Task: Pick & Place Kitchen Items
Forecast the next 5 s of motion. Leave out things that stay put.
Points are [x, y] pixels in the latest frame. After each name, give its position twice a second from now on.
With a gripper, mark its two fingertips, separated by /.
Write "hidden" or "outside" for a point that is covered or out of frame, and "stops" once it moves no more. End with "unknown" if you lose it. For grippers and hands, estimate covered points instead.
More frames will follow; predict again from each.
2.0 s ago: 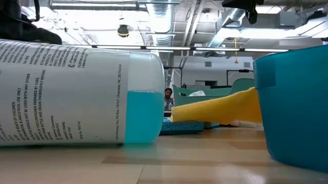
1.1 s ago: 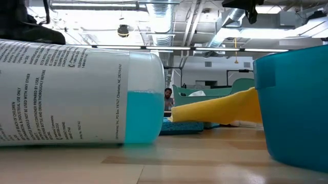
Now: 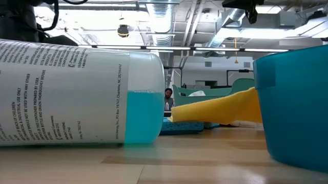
robot's left gripper: [33, 101]/[33, 101] [30, 99]/[30, 99] [30, 98]/[34, 97] [20, 87]/[31, 84] outside outside outside outside outside [68, 26]/[70, 23] [75, 18]/outside

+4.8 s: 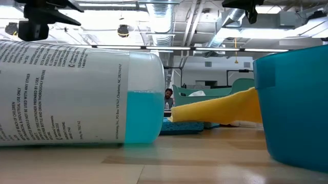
robot's left gripper: [80, 24]/[83, 12] outside outside outside outside outside outside outside outside outside outside

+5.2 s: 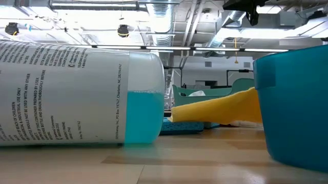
robot's right gripper: [222, 9]/[222, 9] [222, 10]/[222, 10] [218, 13]/[218, 13] [218, 14]/[218, 14] stops

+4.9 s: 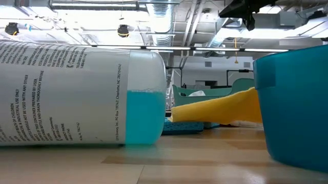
green cloth: hidden hidden hidden hidden hidden hidden hidden hidden hidden [41, 5] [95, 1]
robot's right gripper: [218, 17]/[218, 17] [218, 17]/[218, 17] [218, 17]/[218, 17] [218, 17]/[218, 17] [218, 17]/[218, 17] [218, 17]/[218, 17] [218, 17]/[218, 17] [218, 16]/[218, 16] [218, 16]/[218, 16] [218, 16]/[218, 16] [216, 1]/[216, 1]

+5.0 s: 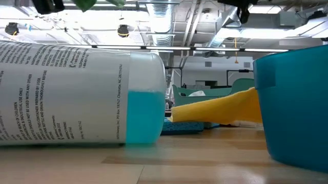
green cloth: [95, 1] hidden [153, 5] [153, 6] [154, 7] [154, 7] [157, 4] stops
robot's right gripper: [216, 1]/[216, 1] outside outside outside outside outside outside outside outside outside outside

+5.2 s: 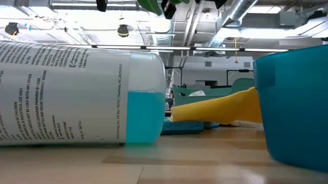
green cloth: [158, 3] [163, 5] [197, 37] [219, 66] [226, 90] [225, 101] [223, 100] [223, 95] [220, 93] [221, 95] [221, 95]
robot's right gripper: outside outside [191, 34]/[191, 34] [216, 64]/[216, 64] [219, 89]/[219, 89] [217, 103]/[217, 103] [215, 102]/[217, 103] [208, 97]/[212, 100] [207, 80]/[211, 84] [209, 67]/[213, 71] [206, 60]/[208, 65]

